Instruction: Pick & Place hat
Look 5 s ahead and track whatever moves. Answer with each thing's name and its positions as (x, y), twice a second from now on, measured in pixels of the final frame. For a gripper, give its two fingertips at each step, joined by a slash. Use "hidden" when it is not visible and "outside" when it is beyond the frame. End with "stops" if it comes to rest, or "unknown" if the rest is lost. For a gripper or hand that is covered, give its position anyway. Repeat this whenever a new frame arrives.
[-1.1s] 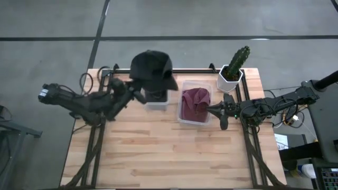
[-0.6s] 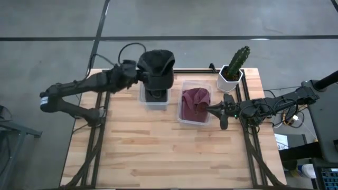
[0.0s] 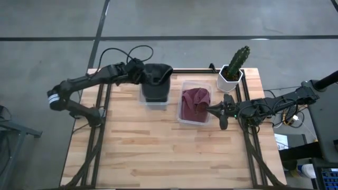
robot's left gripper: (146, 77)/(146, 77) (149, 82)/(149, 82) (150, 85)/(151, 85) (147, 86)/(150, 86) (146, 83)/(153, 83) (147, 75)/(154, 76) (149, 77)/(156, 78) (151, 85)/(157, 86) (156, 88)/(162, 89) (157, 76)/(163, 77) (136, 75)/(139, 80)
robot's right gripper: (207, 110)/(207, 109) (207, 110)/(207, 109) (207, 110)/(207, 109) (207, 110)/(207, 109) (207, 110)/(207, 109) (207, 110)/(207, 109) (207, 110)/(207, 109) (207, 110)/(207, 109) (207, 110)/(207, 109) (207, 110)/(207, 109) (214, 106)/(214, 104)

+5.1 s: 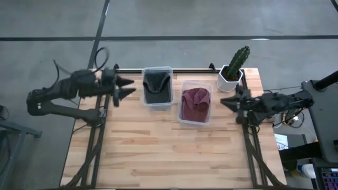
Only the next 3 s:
robot's left gripper: (133, 79)/(135, 86) (135, 101)/(135, 107) (134, 113)/(131, 120) (135, 108)/(134, 115) stops
robot's right gripper: (218, 103)/(219, 101) (233, 95)/(233, 94) (231, 106)/(231, 105) (227, 111)/(227, 110) (218, 120)/(217, 119) (217, 124)/(217, 122) (217, 123)/(216, 122)

